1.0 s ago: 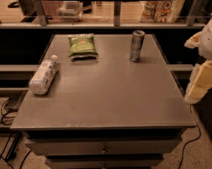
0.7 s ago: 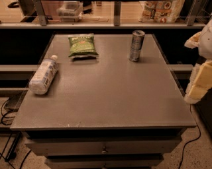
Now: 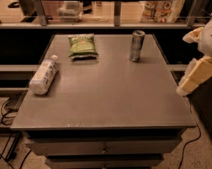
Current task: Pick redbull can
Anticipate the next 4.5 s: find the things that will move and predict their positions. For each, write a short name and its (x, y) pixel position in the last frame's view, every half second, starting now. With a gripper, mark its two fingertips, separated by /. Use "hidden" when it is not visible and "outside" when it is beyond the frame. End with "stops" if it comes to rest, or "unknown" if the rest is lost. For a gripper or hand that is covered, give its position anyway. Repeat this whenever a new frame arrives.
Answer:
silver and blue Red Bull can: (136, 46) (136, 46) (136, 46) (136, 46) (136, 46) (136, 46) (136, 46) (136, 46) (134, 46) (133, 43)
robot gripper: (180, 92)/(184, 39) (171, 81)/(181, 31) (164, 77)/(177, 30) (156, 71)/(173, 28) (148, 65)/(168, 29) (141, 60)/(163, 29) (132, 58)/(154, 32) (126, 55)/(144, 35) (125, 49)/(135, 37) (126, 42)/(131, 36)

